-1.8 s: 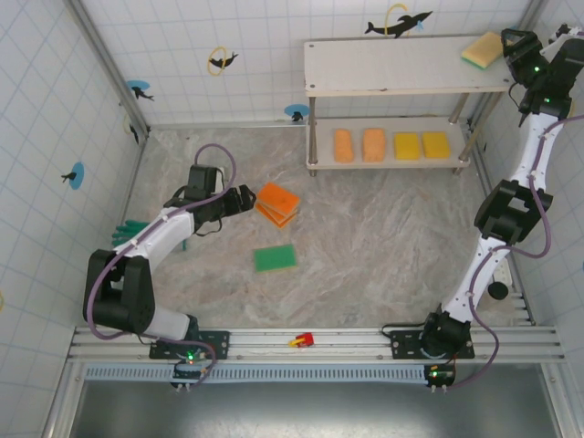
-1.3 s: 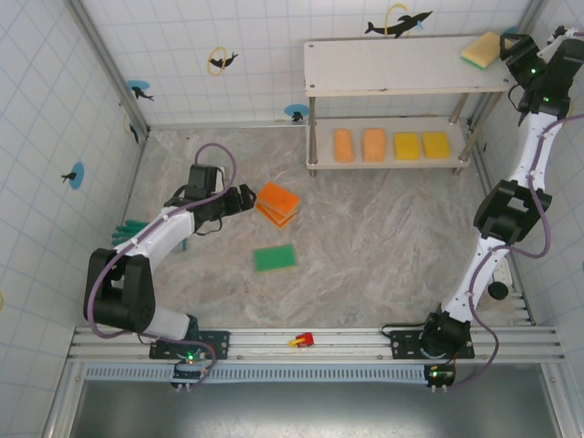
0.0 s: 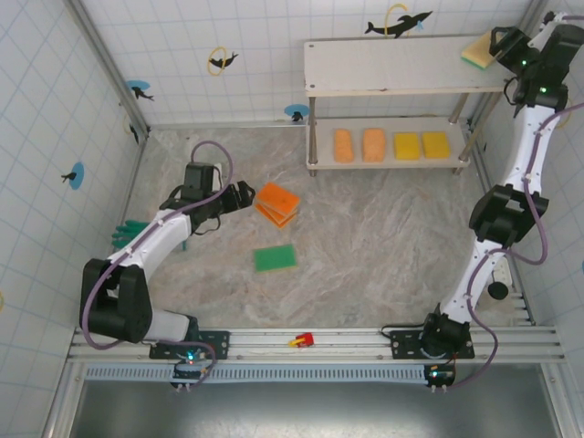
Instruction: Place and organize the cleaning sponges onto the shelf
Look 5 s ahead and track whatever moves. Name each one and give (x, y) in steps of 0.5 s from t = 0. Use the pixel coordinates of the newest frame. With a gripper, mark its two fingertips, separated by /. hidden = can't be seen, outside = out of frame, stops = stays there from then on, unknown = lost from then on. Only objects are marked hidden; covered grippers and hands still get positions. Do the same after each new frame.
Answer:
yellow and green scouring sponge: (483, 50) hidden hidden hidden hidden hidden hidden (484, 53) (483, 54) (483, 60) (481, 66)
robot's right gripper: (496, 30)/(515, 44) (477, 33)/(513, 48) (474, 41)/(511, 57) (473, 47)/(508, 64) (474, 51)/(505, 63) (472, 59)/(500, 67) (472, 65)/(496, 69) (476, 66)/(486, 68) (482, 67)/(482, 67) (490, 59)/(490, 59) (482, 77)/(482, 77)

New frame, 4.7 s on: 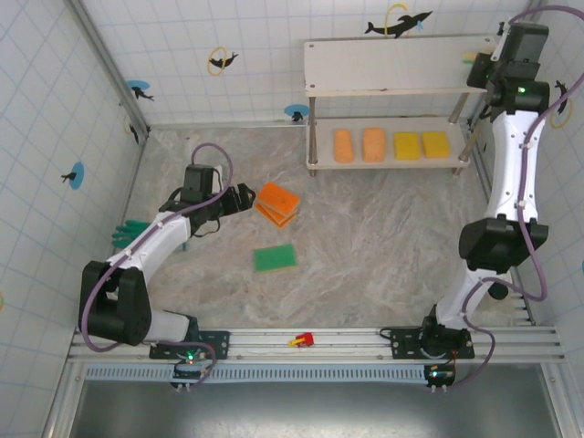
robot's right gripper: (489, 64)/(489, 64) (477, 79)/(488, 82) (462, 65)/(489, 74) (460, 75)/(490, 82) (464, 78)/(491, 85) (472, 78)/(487, 82) (480, 80)/(481, 80) (484, 74)/(484, 74) (477, 76)/(494, 81) (475, 81)/(491, 102) (476, 68)/(485, 90)

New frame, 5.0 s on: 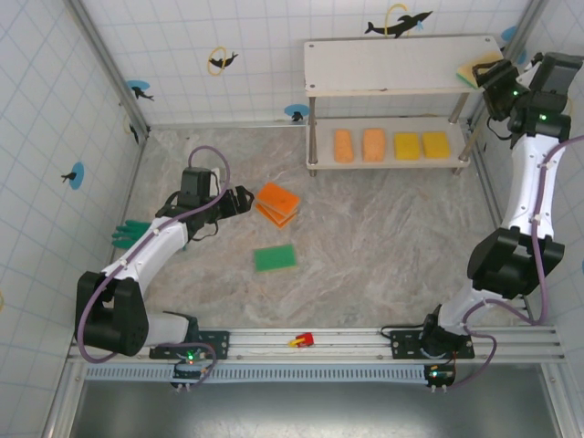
robot's right gripper: (476, 68)/(485, 90) (474, 69)/(480, 91) (473, 71)/(478, 92) (476, 73)/(481, 94) (476, 71)/(479, 91) (475, 70)/(477, 89) (478, 65)/(480, 81) (480, 61)/(483, 79) (507, 41)/(520, 65) (486, 41)/(500, 61) (481, 34)/(493, 54)

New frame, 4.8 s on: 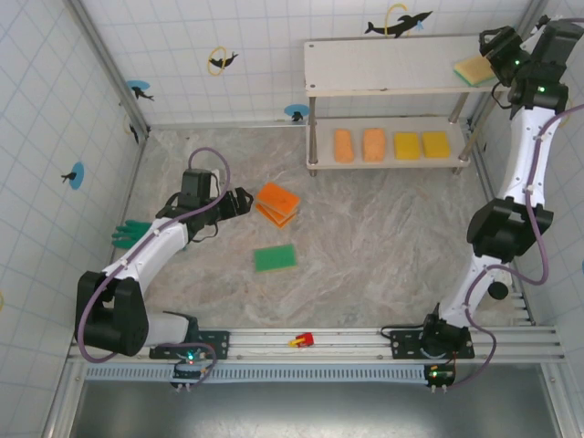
yellow and green scouring sponge: (480, 68) (480, 70) (477, 89) (466, 149) (456, 209) (447, 257) (452, 260) (445, 255) (424, 244) (403, 233) (381, 222)
robot's left gripper: (225, 207)/(251, 199) (225, 207)/(251, 199) (225, 207)/(251, 199) (227, 208)/(252, 200) (233, 210)/(259, 202) stops
robot's right gripper: (483, 34)/(496, 54) (477, 43)/(491, 62) (471, 63)/(490, 80) (433, 139)/(458, 155) (425, 186)/(459, 200) (404, 236)/(439, 245) (398, 247)/(430, 257) (398, 238)/(430, 249) (409, 243)/(440, 257) (376, 230)/(407, 238) (355, 218)/(385, 214)

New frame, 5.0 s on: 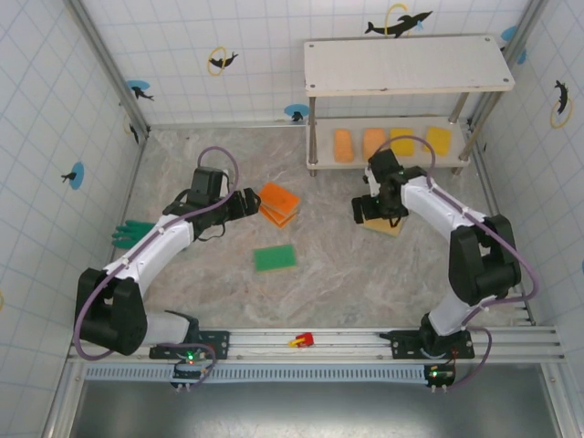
yellow and green scouring sponge: (381, 222) (381, 222) (381, 222) (379, 222) (374, 222) (365, 228) (352, 236) (342, 237) (348, 234) (355, 232) (358, 231)
robot's left gripper: (232, 209)/(259, 200) (232, 208)/(259, 200) (231, 209)/(258, 200) (231, 209)/(258, 200) (230, 208)/(258, 200) (230, 209)/(257, 200) (230, 209)/(257, 200) (230, 211)/(257, 202) (230, 211)/(257, 202) (237, 208)/(263, 200) (248, 208)/(273, 201)
robot's right gripper: (355, 218)/(386, 213) (373, 221)/(396, 198) (372, 235)/(391, 212) (372, 234)/(387, 215) (369, 227)/(377, 220) (360, 227)/(361, 226) (347, 234)/(347, 234) (341, 234)/(341, 234) (351, 231)/(351, 231) (357, 227)/(359, 227) (364, 221)/(376, 221)

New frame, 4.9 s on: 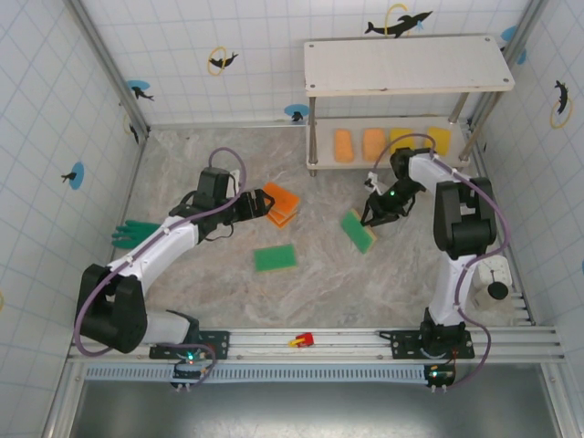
yellow and green scouring sponge: (359, 231) (355, 231) (350, 232) (350, 232) (350, 232) (350, 232) (348, 231) (365, 190) (381, 149) (453, 95) (498, 68)
robot's left gripper: (248, 208)/(273, 201) (248, 208)/(273, 201) (250, 207)/(274, 201) (249, 207)/(274, 200) (249, 206)/(274, 199) (248, 206)/(273, 199) (247, 205)/(272, 199) (246, 206)/(272, 199) (246, 203)/(272, 196) (247, 198)/(272, 192) (248, 195)/(273, 190)
robot's right gripper: (362, 225)/(370, 225) (368, 206)/(386, 202) (348, 230)/(377, 223) (337, 226)/(366, 219) (335, 240)/(363, 232) (336, 243)/(365, 236) (342, 243)/(359, 239) (343, 219)/(357, 216) (372, 164)/(389, 161) (458, 92)/(478, 92) (485, 81)/(502, 83)

